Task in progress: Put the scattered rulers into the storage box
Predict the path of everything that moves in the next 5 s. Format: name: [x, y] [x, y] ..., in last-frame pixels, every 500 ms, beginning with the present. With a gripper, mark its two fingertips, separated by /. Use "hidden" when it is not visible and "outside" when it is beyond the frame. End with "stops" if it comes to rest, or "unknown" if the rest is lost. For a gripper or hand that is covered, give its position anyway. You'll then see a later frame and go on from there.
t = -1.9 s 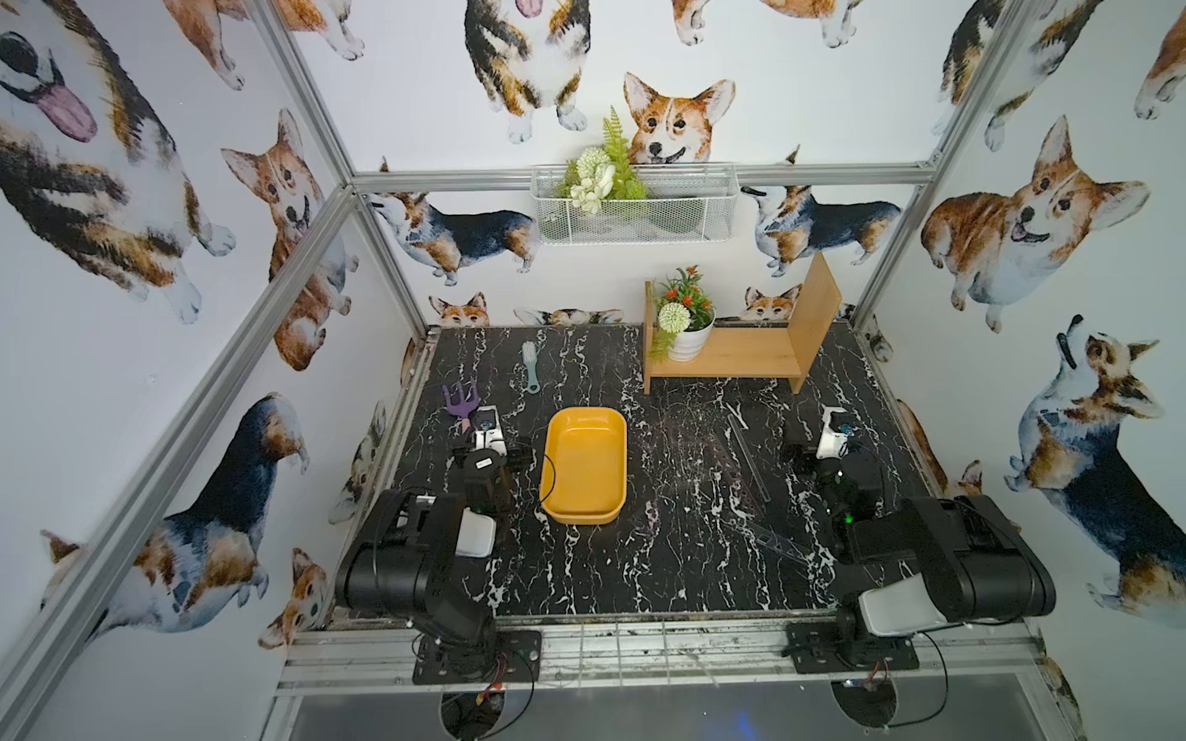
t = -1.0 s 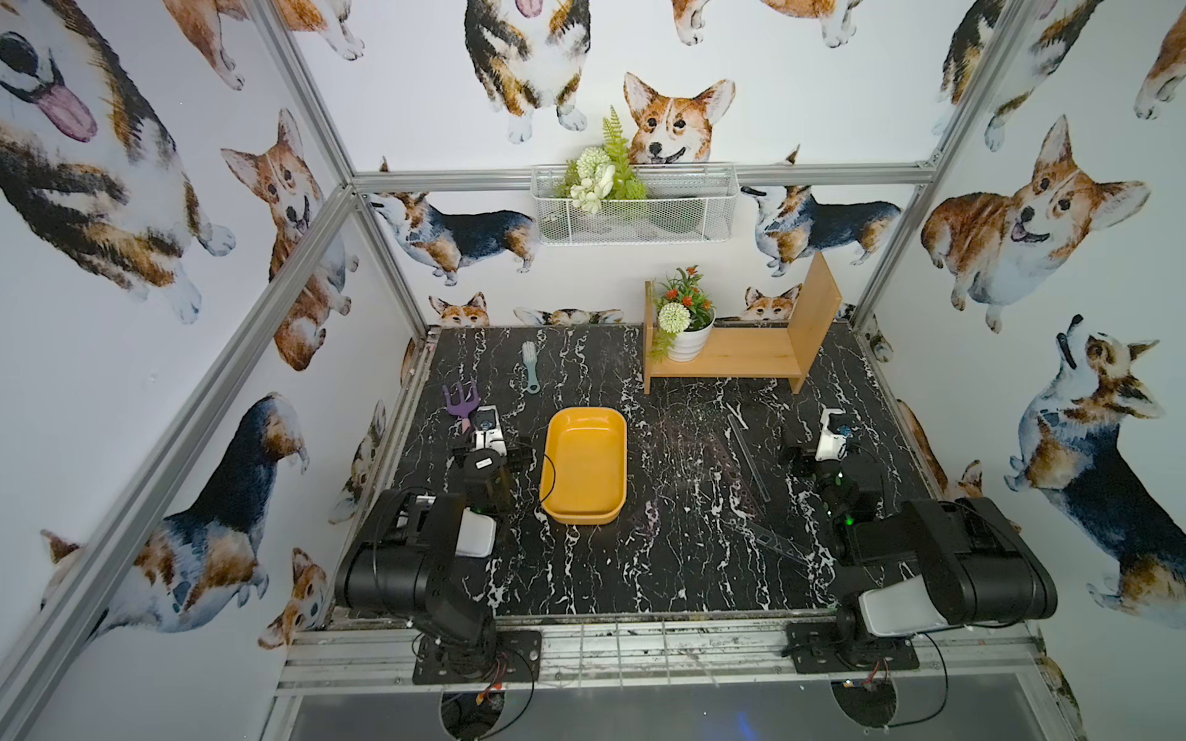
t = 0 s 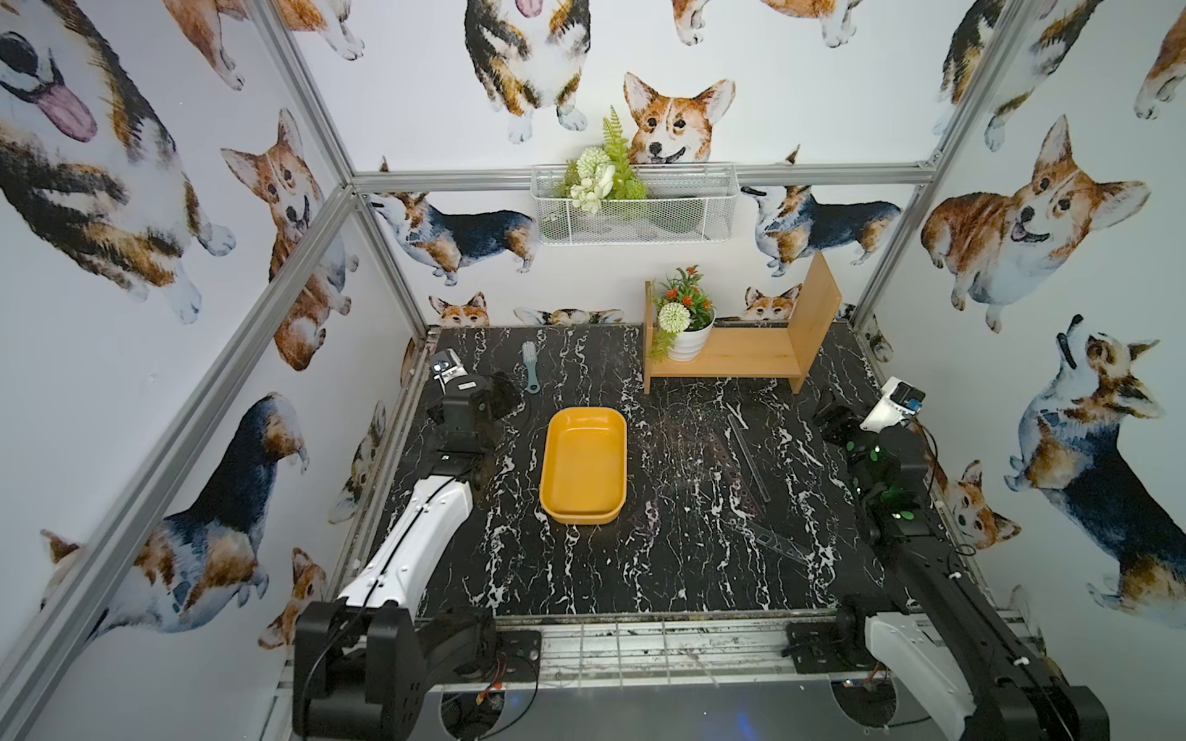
clear gray ruler: [747, 463] [747, 463] [747, 463] [747, 463] [747, 463] [747, 463] [749, 461] [748, 452] [743, 430] [692, 428] [652, 431]
left gripper: [493, 382]/[513, 396] [541, 392]/[551, 415] [593, 413]/[588, 436] [626, 430]/[620, 456] [642, 434]/[634, 462] [649, 437]/[639, 465] [649, 437]/[639, 465] [651, 434]/[642, 462] [657, 418]/[650, 446] [649, 410]/[643, 435] [622, 409]/[616, 430]
right gripper: [823, 428]/[841, 409] [799, 426]/[812, 407] [758, 451]/[768, 433] [752, 475]/[769, 466] [745, 485]/[764, 478] [745, 487]/[763, 482] [752, 483]/[758, 482] [751, 480]/[756, 478] [747, 460]/[751, 456] [700, 462]/[702, 459] [659, 463]/[661, 459]

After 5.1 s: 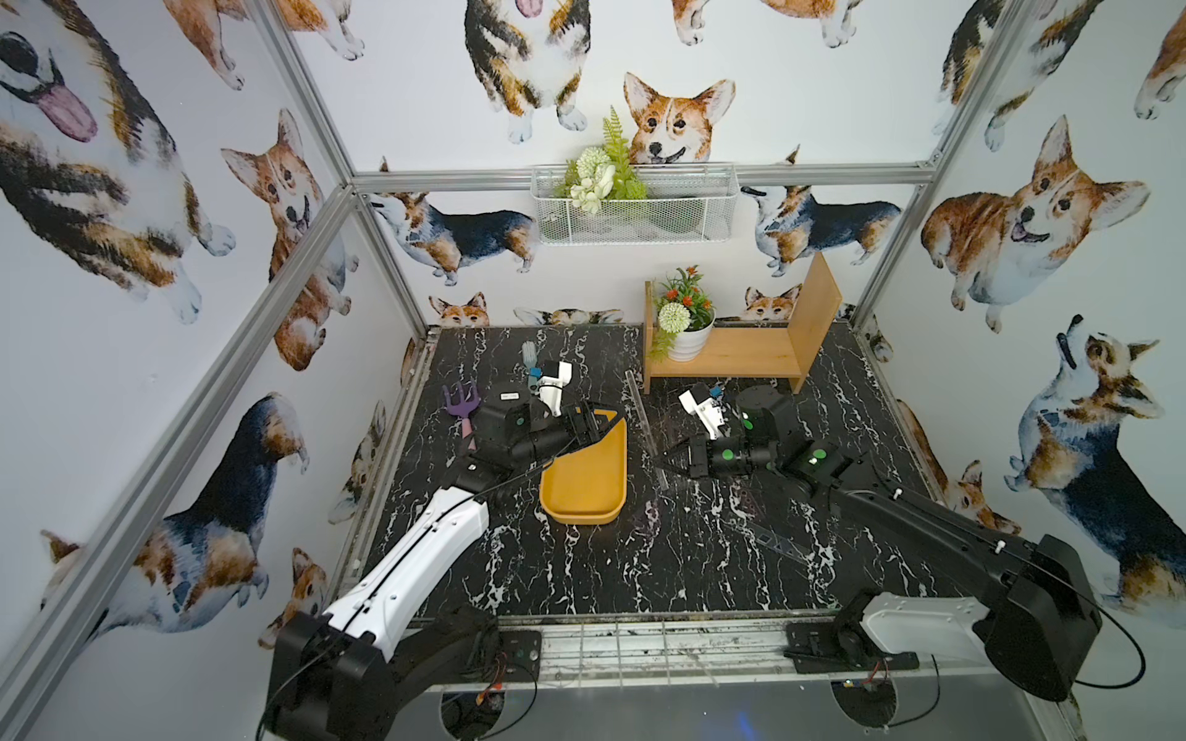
clear gray ruler: [647, 432] [619, 435] [602, 437] [598, 437] [594, 434] [587, 445] [589, 459] [588, 465] stops
left gripper: [617, 409]/[612, 430] [613, 409]/[606, 428] [602, 411]/[599, 430] [600, 418]/[599, 424] [600, 414]/[599, 420] [594, 426]/[593, 432] [595, 440]/[593, 446] [594, 446]/[592, 452] [594, 441]/[591, 451] [595, 417]/[590, 434] [614, 413]/[607, 434]
right gripper: [654, 463]/[656, 459] [628, 465]/[630, 461] [612, 469]/[613, 463] [609, 473]/[611, 460] [634, 448]/[636, 433] [656, 449]/[659, 434] [672, 458]/[677, 443] [681, 463]/[687, 447] [691, 466]/[700, 451] [705, 470]/[716, 456] [714, 475]/[728, 463]

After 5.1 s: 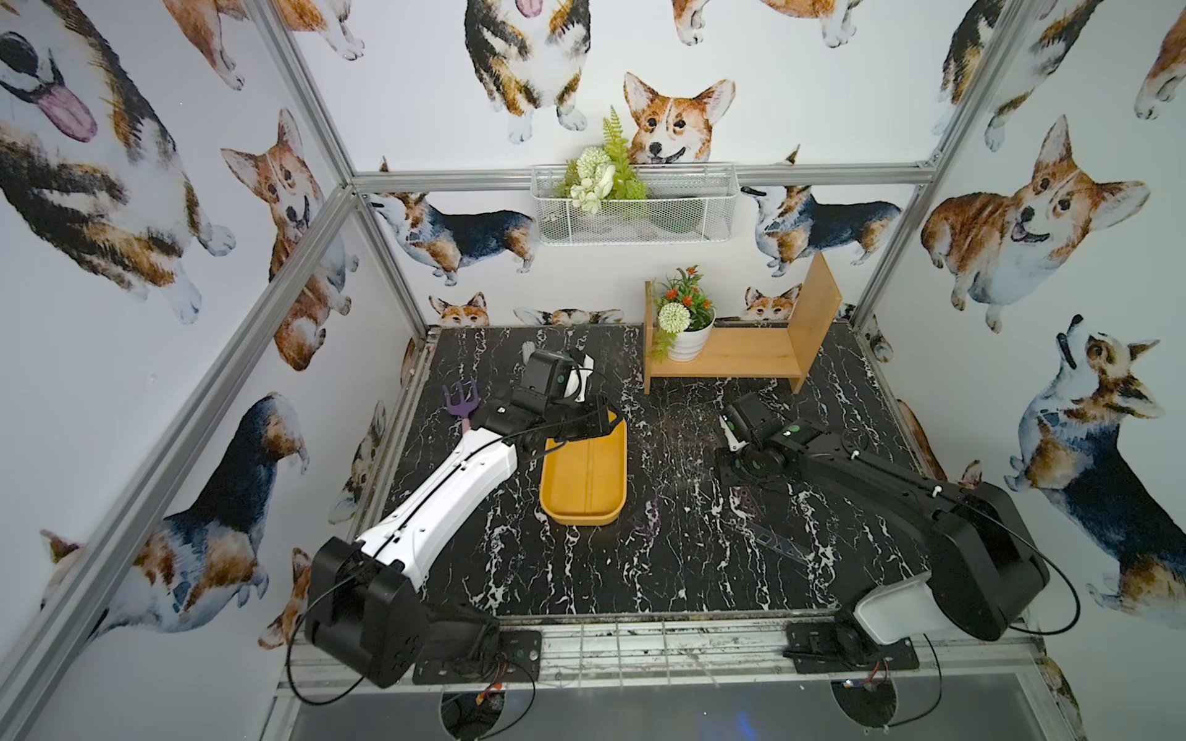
clear pink ruler: [734, 476] [734, 476] [734, 476] [734, 476] [734, 476] [734, 476] [736, 475] [735, 472] [733, 464] [731, 453] [725, 443]
left gripper: [619, 413]/[612, 435] [647, 443]/[639, 465] [663, 454]/[656, 476] [667, 458]/[660, 480] [667, 458]/[660, 480] [667, 458]/[660, 480] [667, 458]/[660, 480] [667, 458]/[660, 480] [667, 455]/[659, 478] [666, 450]/[658, 473] [662, 442]/[655, 466]
right gripper: [715, 476]/[730, 465] [717, 485]/[736, 476] [723, 491]/[743, 484] [725, 493]/[745, 486] [727, 493]/[747, 488] [732, 495]/[746, 490] [738, 495]/[743, 491] [737, 494]/[742, 490] [735, 489]/[741, 485] [733, 480]/[739, 476] [726, 469]/[731, 466]

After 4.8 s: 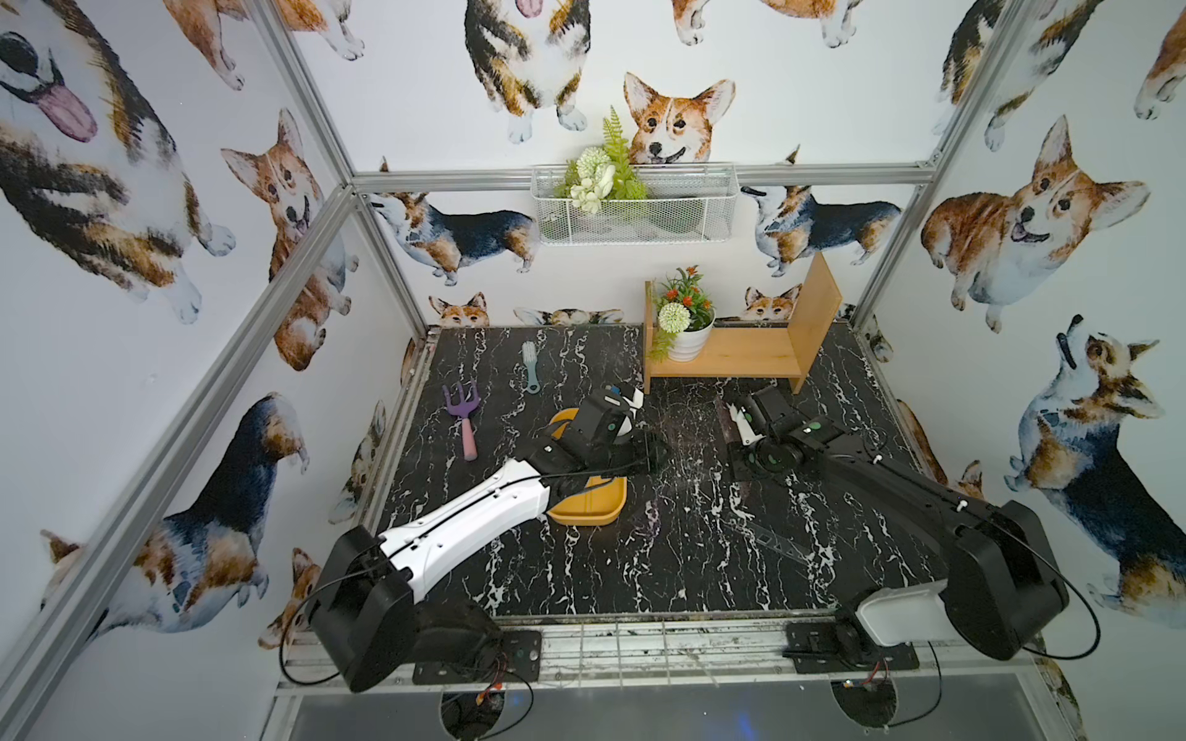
clear pink ruler: [730, 446] [717, 437] [703, 435] [689, 436] [676, 436] [663, 437] [656, 437] [652, 436] [643, 432] [625, 432] [606, 450]
left gripper: [665, 446]/[658, 471] [657, 435]/[650, 459] [649, 425]/[642, 448] [645, 421]/[640, 441] [645, 417]/[640, 436] [645, 414]/[641, 430] [645, 415]/[642, 425] [643, 417]/[641, 422] [635, 416]/[633, 422] [622, 418]/[620, 424] [607, 434]/[605, 440]
right gripper: [732, 474]/[738, 471] [716, 462]/[720, 459] [700, 458]/[702, 454] [685, 458]/[687, 454] [672, 458]/[674, 454] [659, 458]/[661, 454] [654, 458]/[657, 450] [654, 451]/[658, 438] [656, 438]/[659, 425] [663, 444]/[667, 430] [671, 452]/[676, 437]

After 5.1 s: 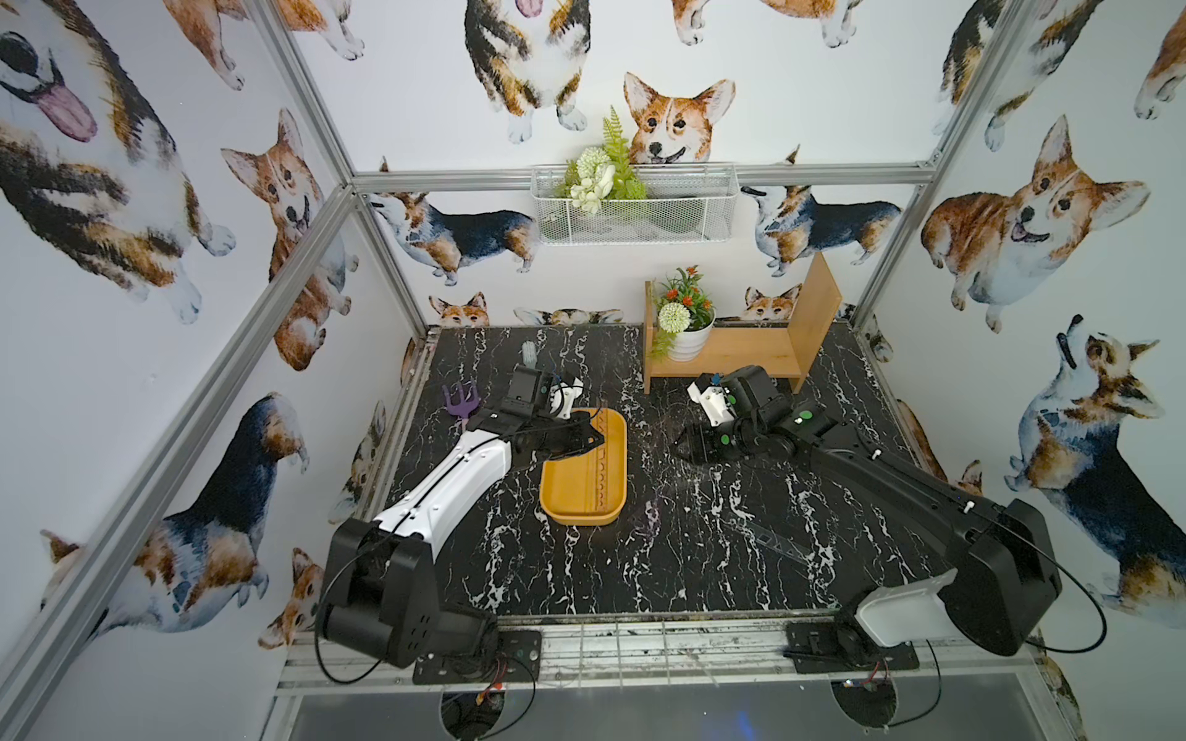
left gripper: [604, 437]/[602, 443] [602, 446]/[600, 452] [602, 450]/[599, 456] [602, 440]/[599, 450] [602, 450]/[599, 458] [604, 437]/[599, 448] [595, 406]/[589, 422] [619, 424]/[612, 445] [639, 441]/[632, 463] stops
right gripper: [673, 454]/[678, 439] [676, 461]/[682, 446] [676, 465]/[684, 448] [676, 466]/[684, 450] [678, 467]/[686, 450] [680, 467]/[688, 452] [689, 467]/[697, 452] [699, 482]/[708, 465] [710, 516]/[719, 499] [710, 527]/[719, 510] [709, 532]/[718, 515]

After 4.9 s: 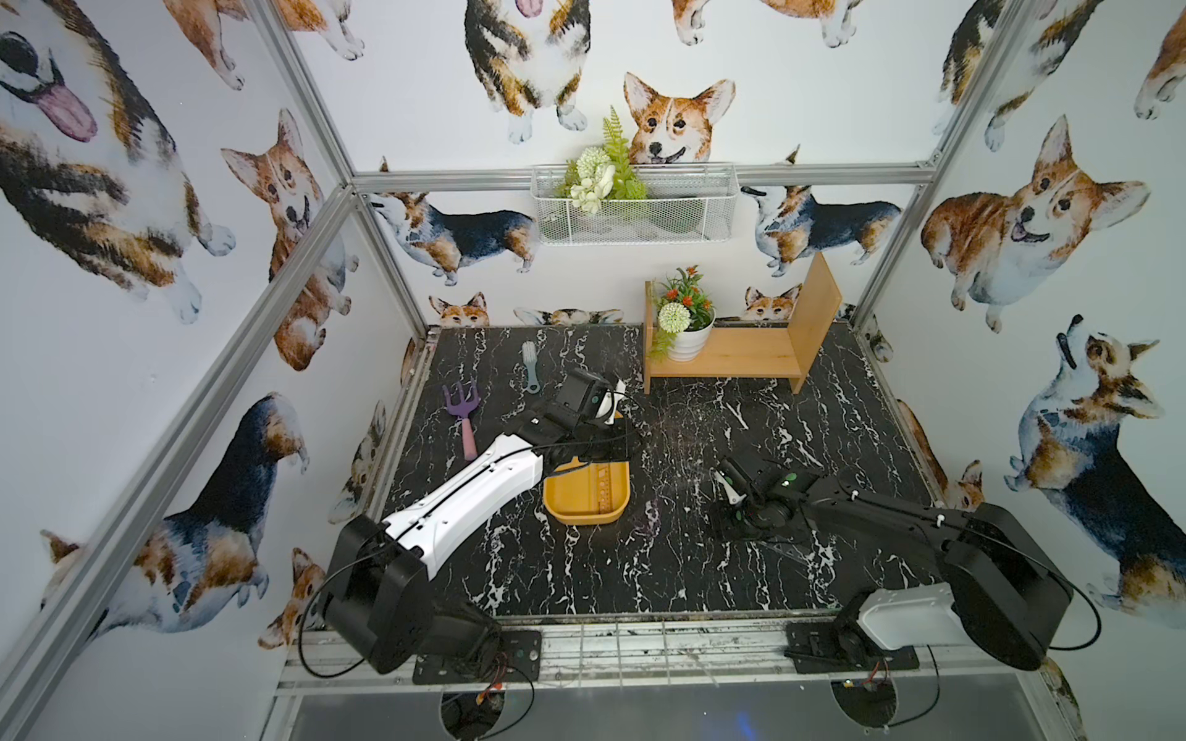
clear blue ruler: [767, 537] [767, 537] [767, 537] [771, 532] [774, 522] stops
left gripper: [639, 439]/[632, 461] [639, 439]/[632, 461] [639, 439]/[632, 461] [639, 439]/[632, 461] [639, 439]/[632, 461] [639, 439]/[632, 461] [648, 441]/[640, 463] [659, 443]/[652, 465] stops
right gripper: [710, 532]/[719, 515] [704, 532]/[713, 515] [706, 539]/[717, 522] [715, 519]/[726, 504] [727, 494]/[741, 482] [739, 477]/[756, 469] [752, 484]/[773, 479] [763, 501]/[786, 498] [766, 513]/[790, 511] stops

